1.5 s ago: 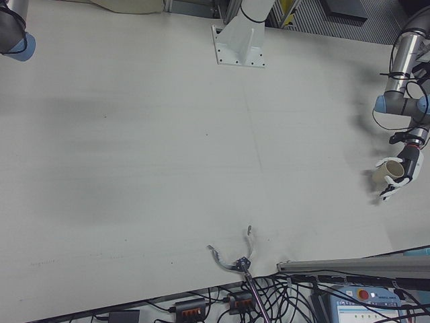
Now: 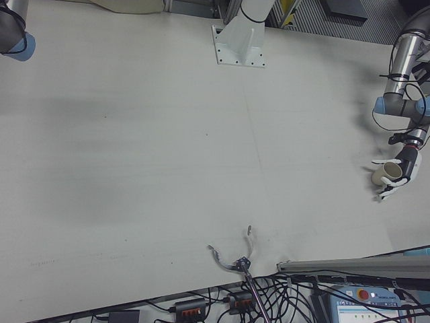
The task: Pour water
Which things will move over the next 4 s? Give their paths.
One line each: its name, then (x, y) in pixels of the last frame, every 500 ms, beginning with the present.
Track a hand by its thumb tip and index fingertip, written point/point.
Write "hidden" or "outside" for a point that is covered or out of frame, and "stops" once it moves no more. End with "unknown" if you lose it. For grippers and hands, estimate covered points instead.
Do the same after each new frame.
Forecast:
right robot hand: (372, 161)/(382, 178) (384, 156)/(391, 182) (395, 150)/(401, 186) (407, 144)/(411, 190) outside outside outside outside outside

